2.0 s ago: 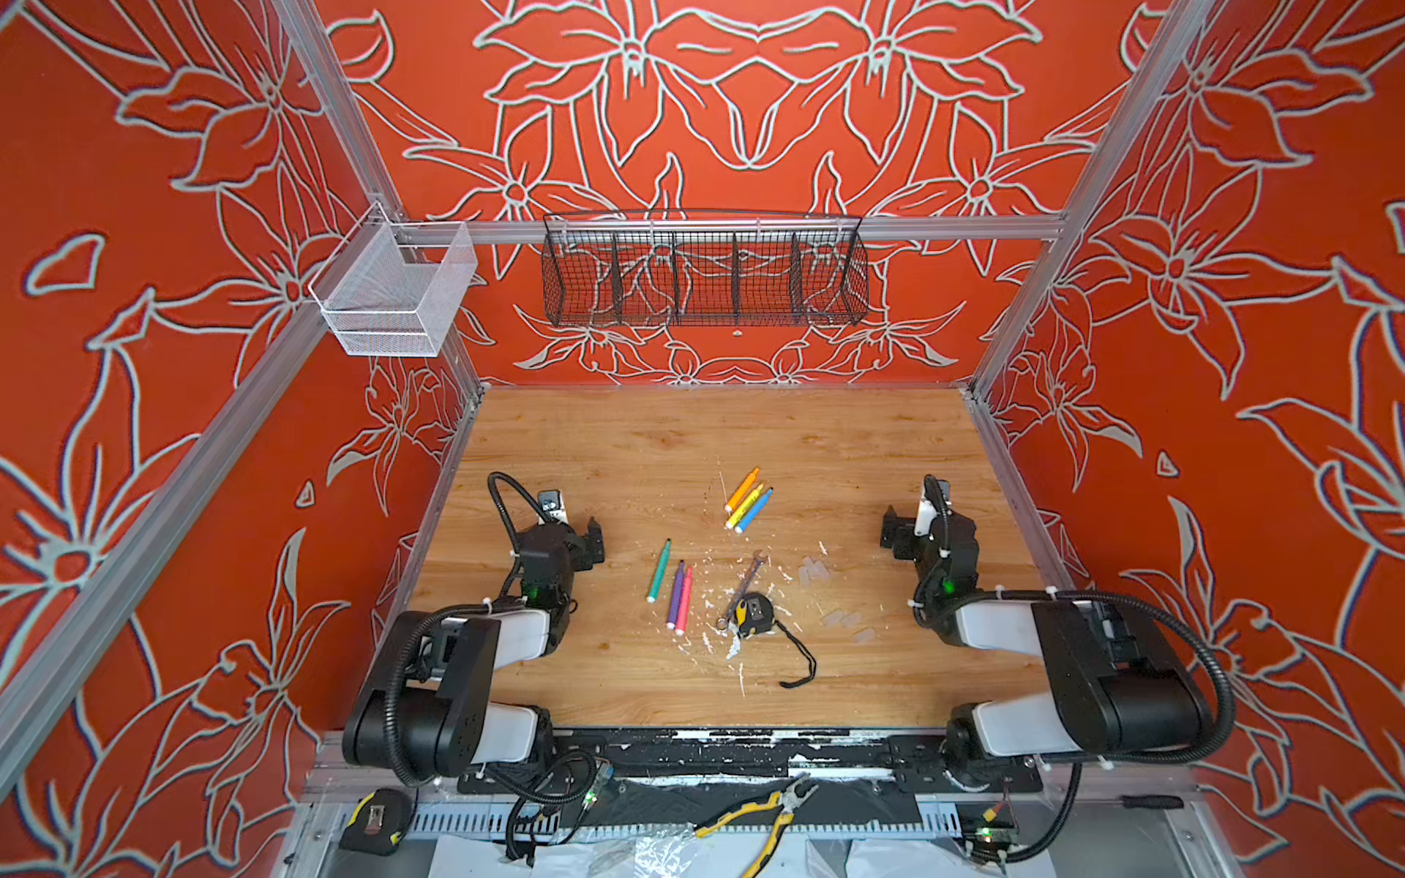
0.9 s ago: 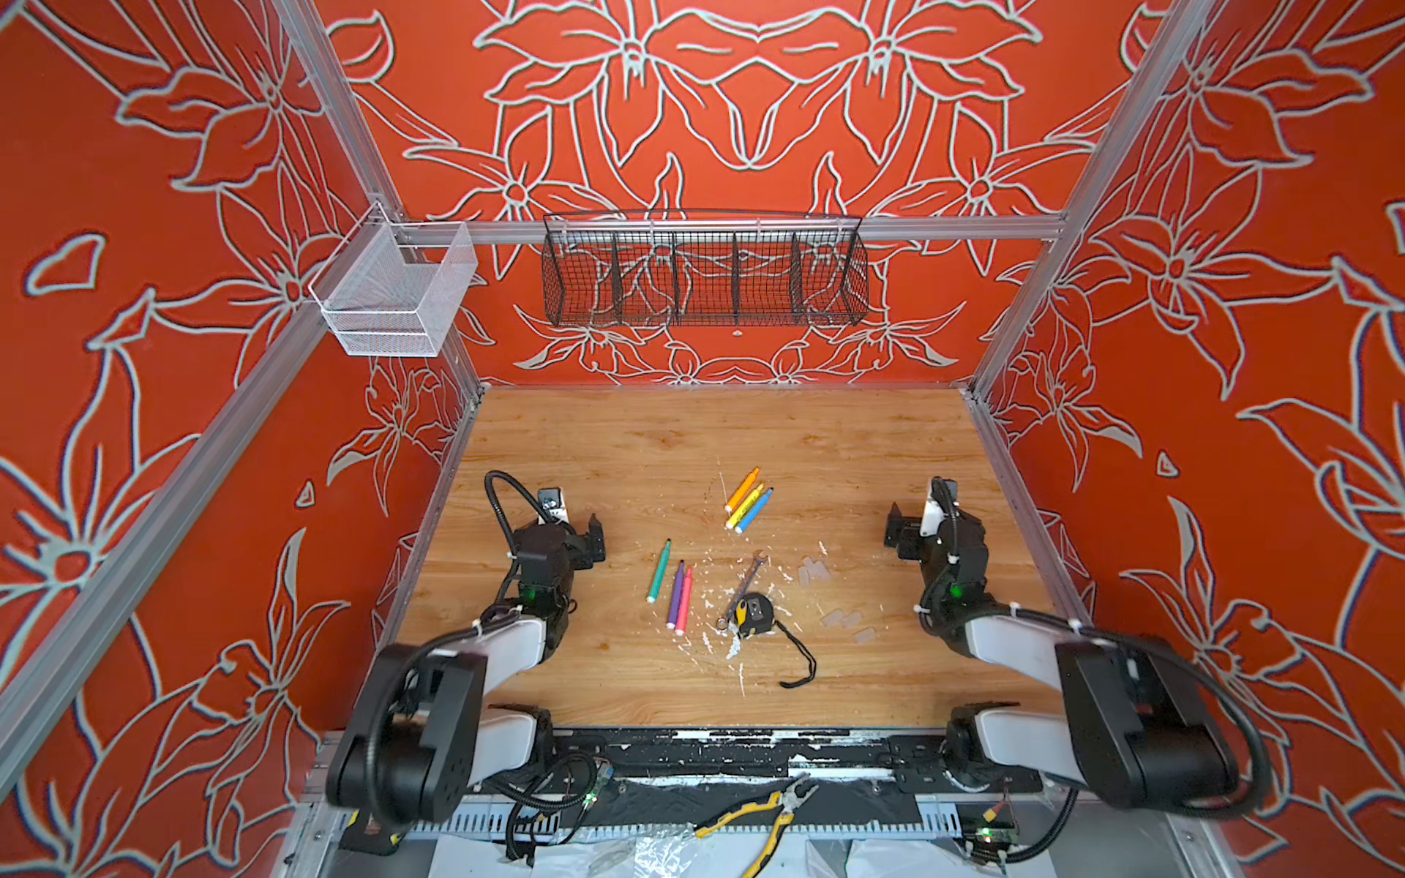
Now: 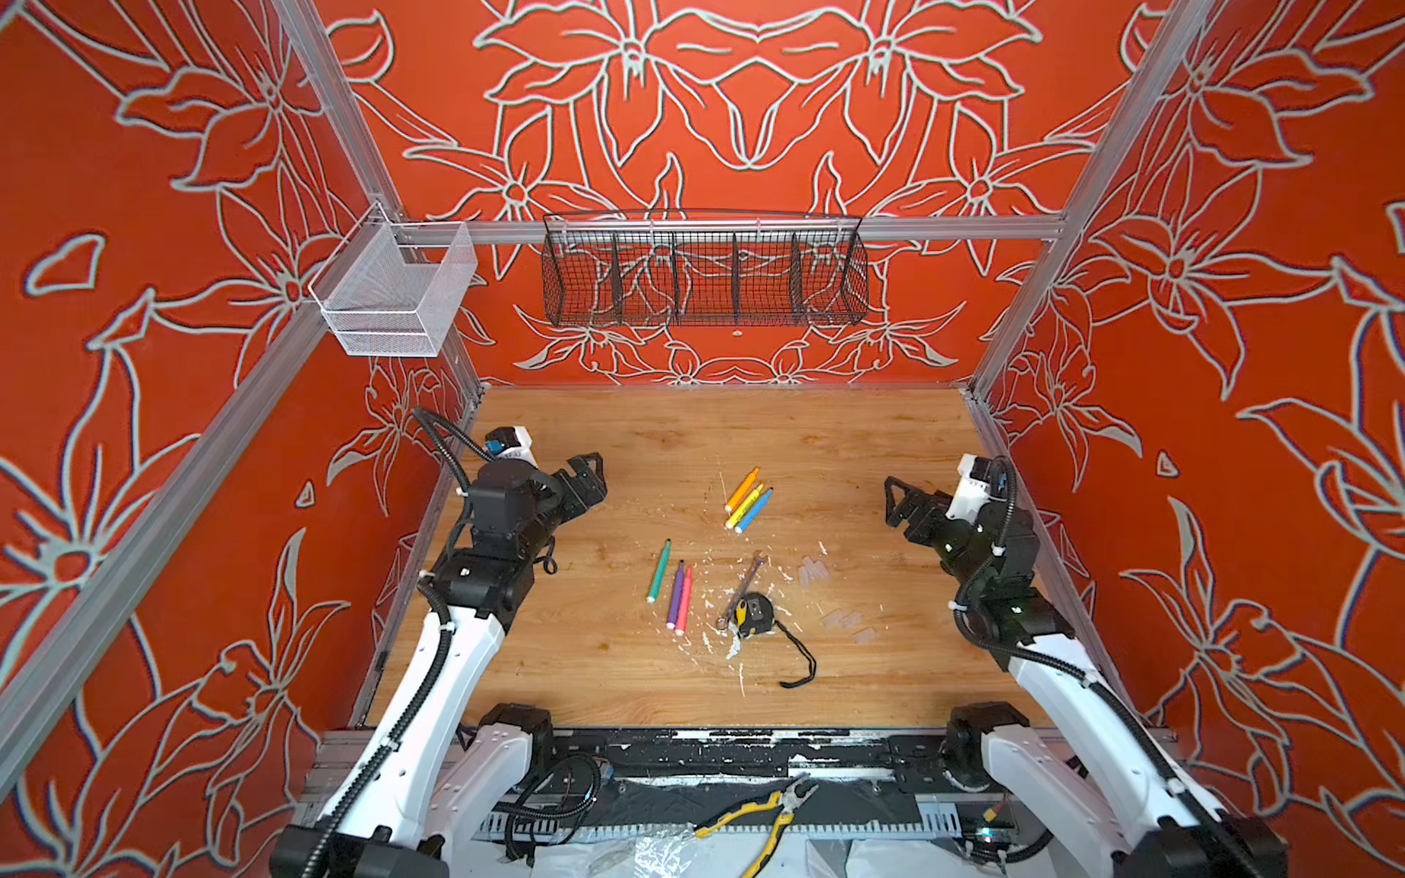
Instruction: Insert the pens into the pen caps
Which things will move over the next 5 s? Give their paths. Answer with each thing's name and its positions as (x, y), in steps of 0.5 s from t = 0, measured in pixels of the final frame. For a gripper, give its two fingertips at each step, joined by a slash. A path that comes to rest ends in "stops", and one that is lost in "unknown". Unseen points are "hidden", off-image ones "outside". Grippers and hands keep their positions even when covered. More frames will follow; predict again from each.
robot's left gripper: (554, 481)/(600, 458) (535, 529)/(579, 503) (643, 502)/(686, 497) (730, 514)/(757, 520) (741, 510)/(762, 517) (740, 516)/(757, 522) (744, 518)/(759, 523) (750, 518)/(753, 520) (764, 520)/(768, 522) (778, 526)/(783, 528) (800, 541)/(804, 544)
robot's right gripper: (888, 480)/(934, 493) (883, 495)/(930, 513) (879, 501)/(925, 520) (877, 498)/(924, 517) (875, 496)/(922, 515) (875, 496)/(922, 515) (875, 497)/(922, 516) (876, 499)/(921, 520) (845, 491)/(874, 512) (823, 502)/(839, 519) (805, 504)/(811, 512)

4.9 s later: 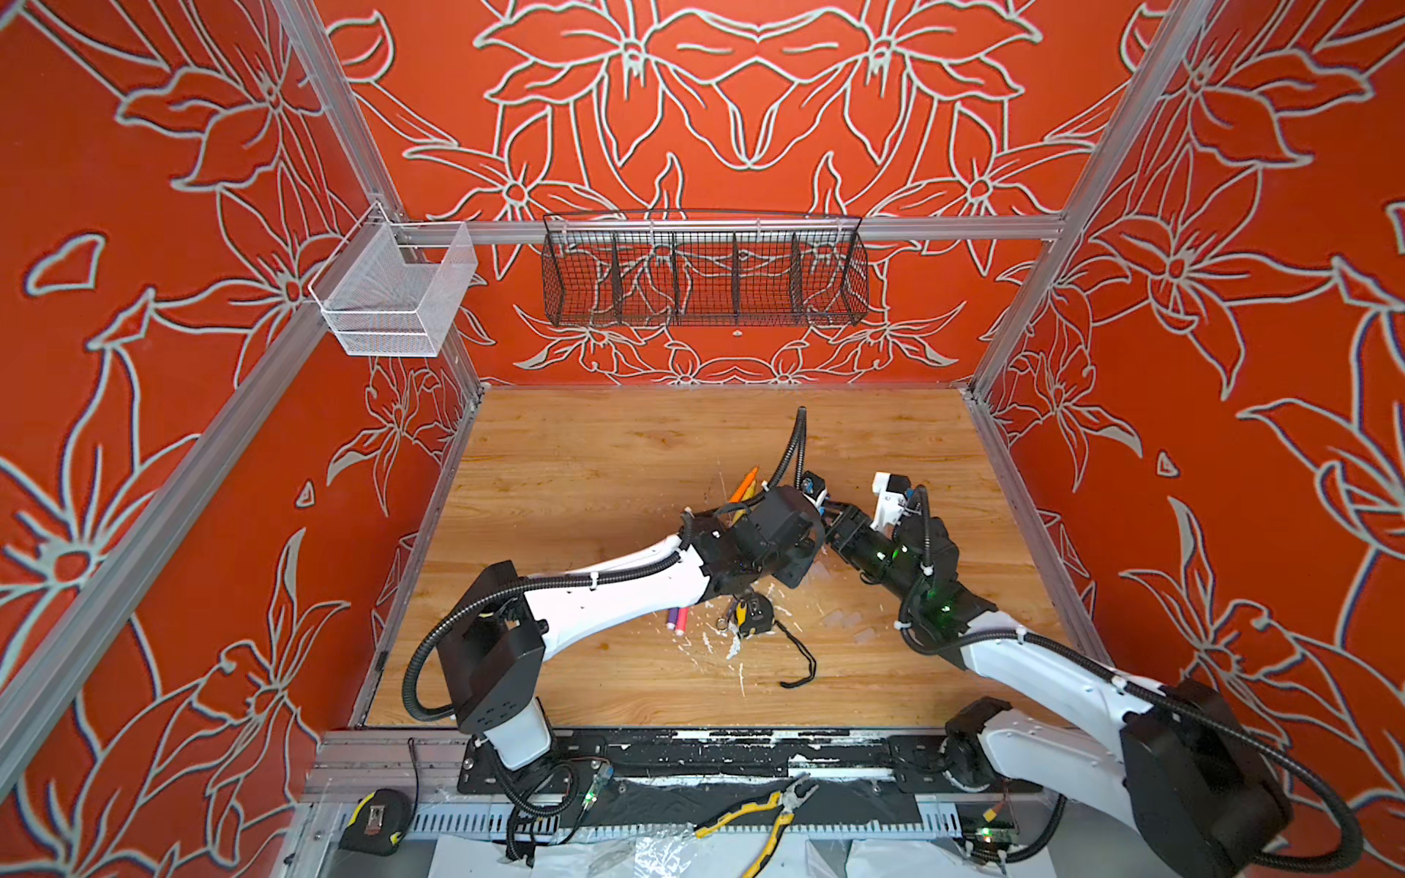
blue pen: hidden hidden hidden (731, 511) (713, 511) (724, 495) (734, 479) (712, 479) (713, 481) (705, 471) (716, 453)
robot's left gripper: (797, 538)/(801, 541) (797, 540)/(804, 545) (801, 539)/(804, 541) (734, 522)/(739, 524) (704, 543)/(708, 545) (719, 497)/(724, 500) (733, 503)/(738, 505) (706, 496)/(712, 499) (711, 500)/(717, 502) (696, 490)/(702, 493) (704, 466)/(710, 469)
robot's right gripper: (806, 501)/(817, 513) (802, 507)/(805, 511) (799, 509)/(802, 512) (831, 501)/(854, 512) (805, 552)/(830, 558) (802, 579)/(829, 581) (802, 586)/(824, 587) (789, 581)/(808, 580) (793, 580)/(809, 579) stops

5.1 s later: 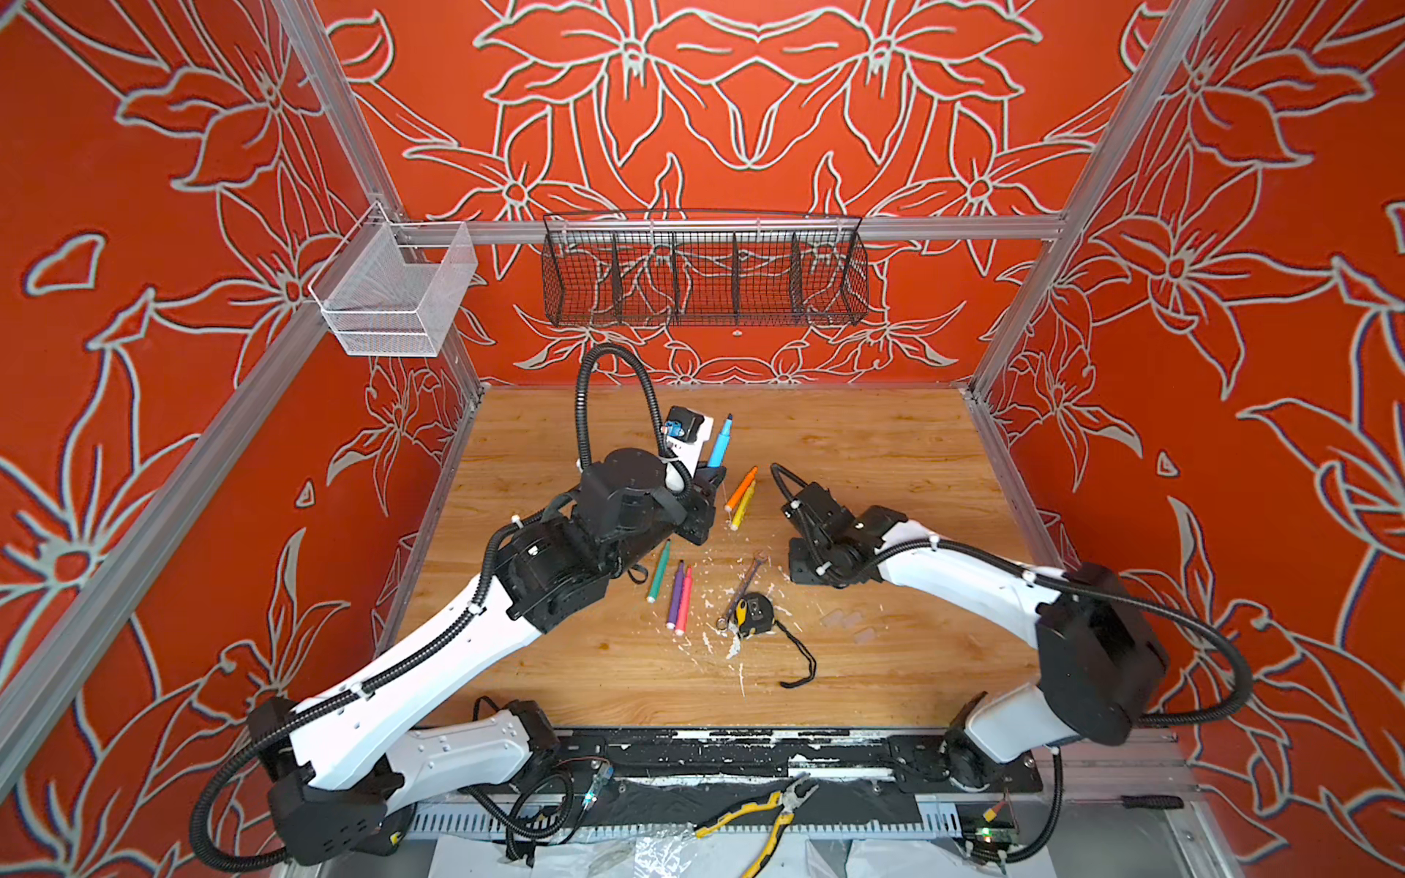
blue pen: (718, 450) (742, 489) (744, 485) (750, 488) (756, 490) (759, 491) (758, 490) (755, 492) (755, 496) stops
clear pen cap: hidden hidden hidden hidden hidden (789, 430) (779, 441) (770, 455) (769, 464) (772, 469) (770, 476)
robot's left gripper: (714, 467)/(720, 469) (737, 507)/(742, 511) (739, 501)/(744, 504) (749, 503)/(753, 506) (760, 508)/(765, 511) (758, 514)/(763, 517) (756, 511)/(761, 514) (753, 510)/(758, 513) (750, 510)/(755, 513) (753, 520)/(757, 523) (752, 521)/(756, 525)
robot's right gripper: (802, 569)/(812, 569) (810, 527)/(819, 529) (831, 433)/(839, 436) (813, 420)/(818, 422) (793, 425)/(797, 426) (781, 432)/(785, 432) (770, 446)/(774, 446) (760, 462)/(764, 461) (762, 482)/(778, 477) (760, 455)/(778, 455) (761, 459)/(765, 459)

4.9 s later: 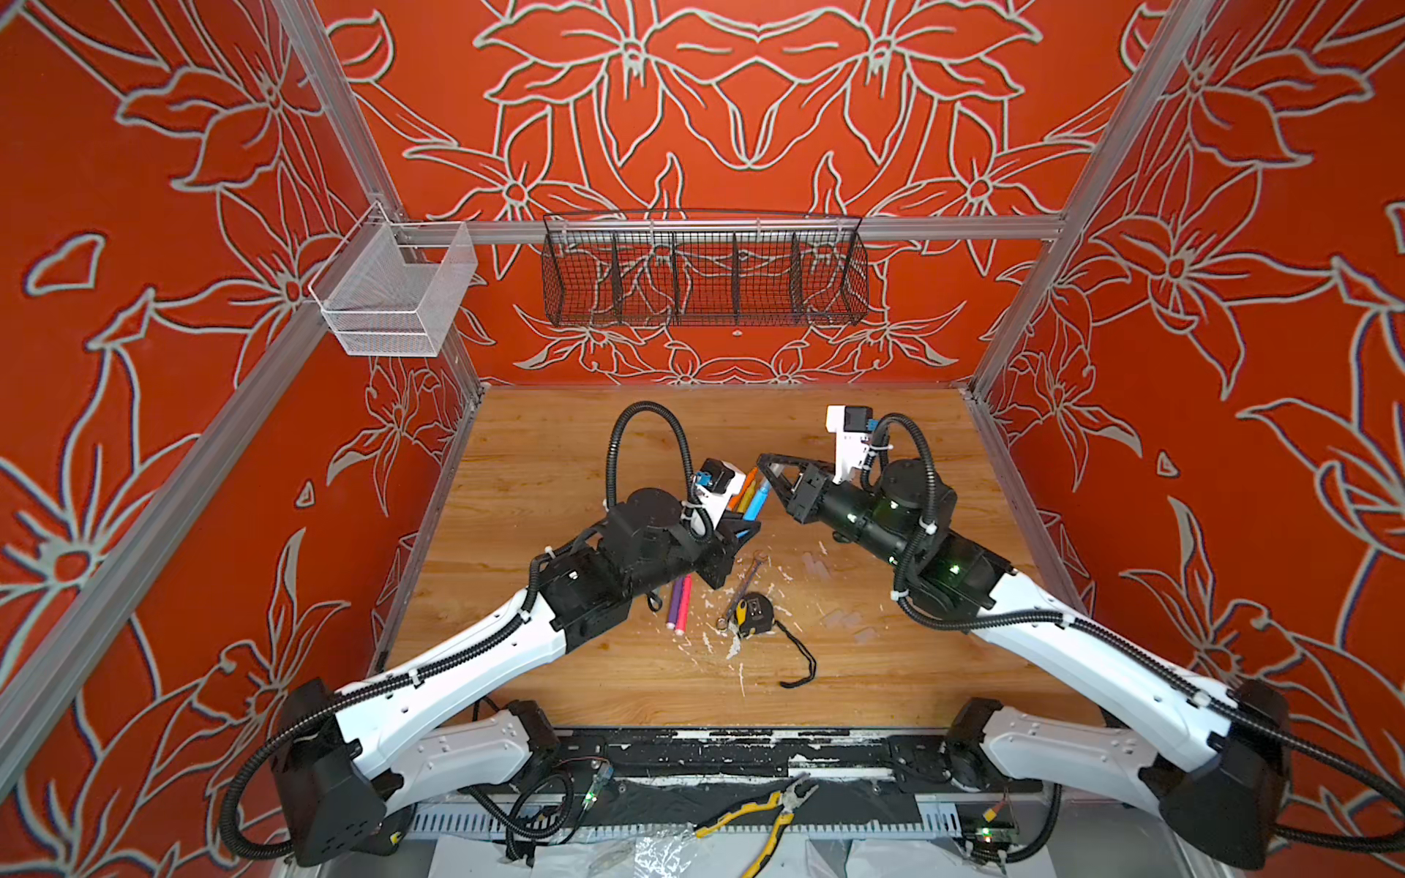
blue pen: (755, 503) (764, 509) (772, 500) (782, 489) (790, 484) (761, 414) hidden hidden hidden hidden hidden
clear pen cap: (768, 474) (775, 483) (784, 473) (796, 466) (807, 462) (775, 384) hidden hidden hidden hidden hidden
robot's left gripper: (752, 521)/(757, 525) (758, 527)/(762, 531) (767, 514)/(771, 518) (774, 497)/(779, 501) (780, 491)/(785, 496) (766, 440)/(771, 443) (661, 497)/(666, 498) (652, 515)/(657, 514) (646, 521)/(651, 520) (640, 522)/(657, 520) (633, 519)/(653, 516)
robot's right gripper: (761, 458)/(767, 458) (762, 473)/(767, 474) (777, 464)/(782, 465) (788, 451)/(793, 452) (797, 450)/(801, 450) (769, 488)/(784, 489) (771, 517)/(794, 508) (762, 526)/(790, 513) (794, 511)/(837, 507) (816, 499)/(860, 503) (825, 500)/(868, 504)

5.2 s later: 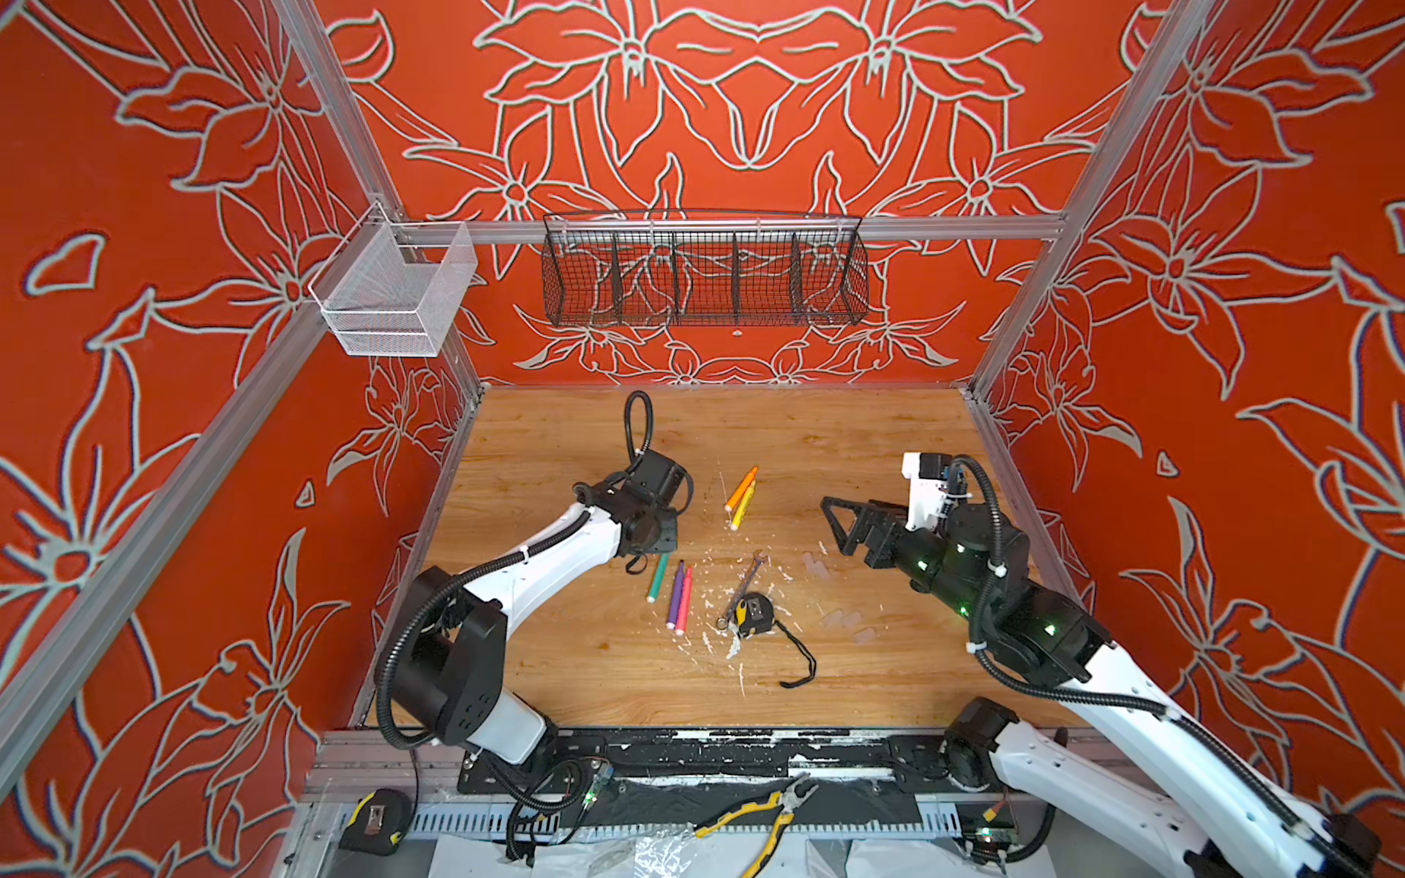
green pen: (659, 571) hidden hidden hidden hidden (712, 469) (747, 481) (764, 497) (774, 504) stops
robot's left gripper: (640, 535)/(662, 534) (649, 577)/(669, 579) (656, 583)/(667, 584) (657, 581)/(662, 582) (678, 479)/(683, 479) (707, 495)/(712, 496) (740, 508)/(744, 510) (760, 521)/(764, 524) (758, 518)/(770, 527) stops
robot's right gripper: (825, 500)/(868, 504) (827, 501)/(870, 504) (827, 501)/(870, 504) (827, 501)/(870, 504) (826, 497)/(867, 503) (760, 507)/(795, 505) (740, 487)/(769, 485) (756, 477)/(772, 478) (763, 479)/(770, 480) stops

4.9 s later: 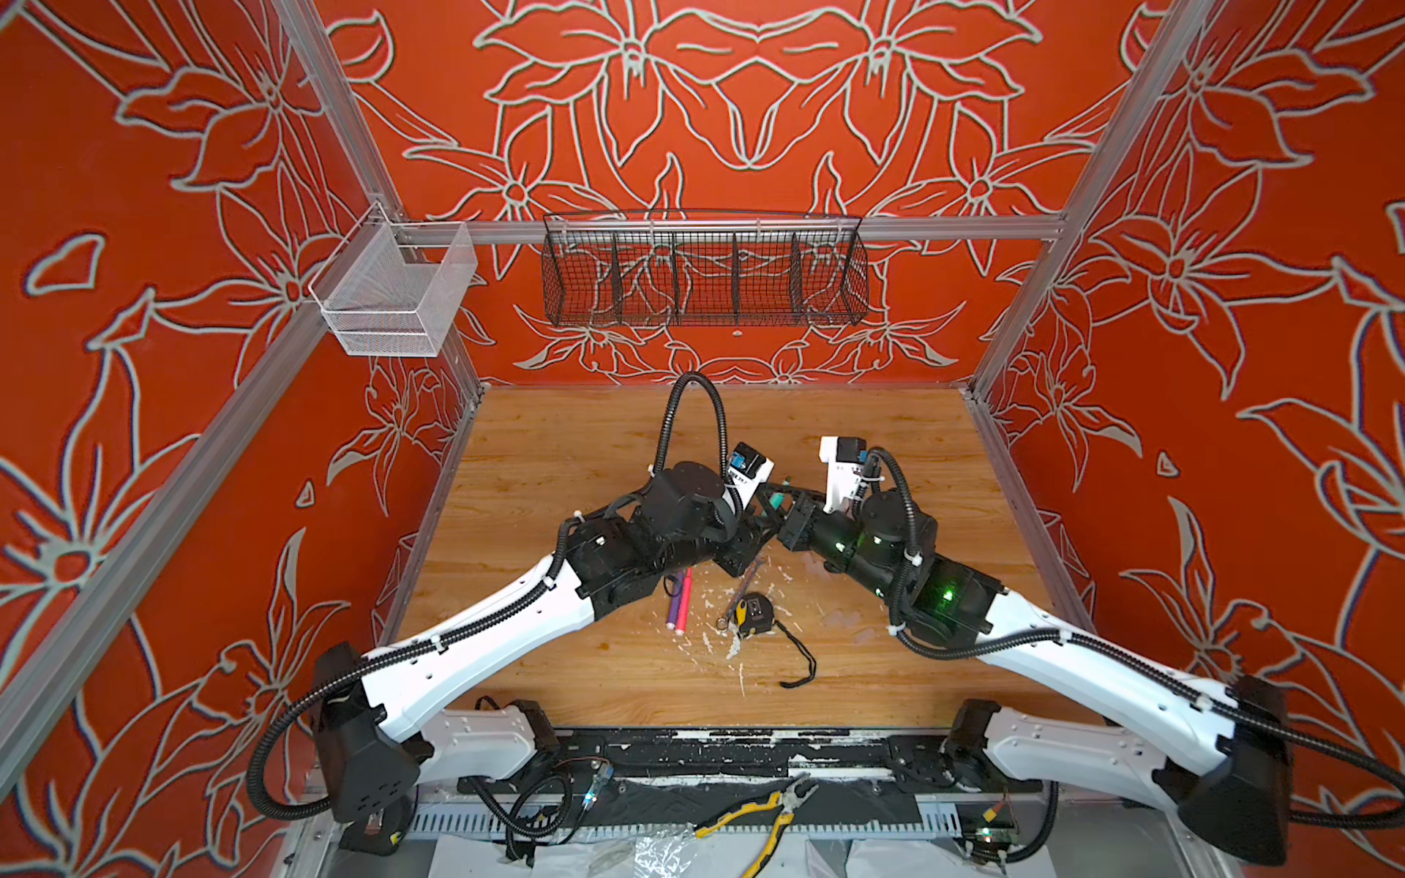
green pen: (768, 509) (775, 509) (768, 503) (721, 473) (696, 463) (692, 465) (692, 465) (693, 466) stops
robot's left gripper: (757, 512)/(777, 527) (763, 516)/(778, 527) (766, 518)/(772, 522) (724, 486)/(730, 488) (696, 481)/(702, 482) (693, 482)/(700, 483) (693, 482)/(699, 484) (693, 482)/(699, 484) (694, 483)/(701, 484) stops
robot's right gripper: (757, 487)/(762, 487) (764, 489)/(770, 490) (766, 489)/(782, 493) (812, 520)/(847, 524) (802, 539)/(830, 539) (794, 547)/(815, 546) (792, 558)/(809, 557) (793, 566)/(810, 566) stops

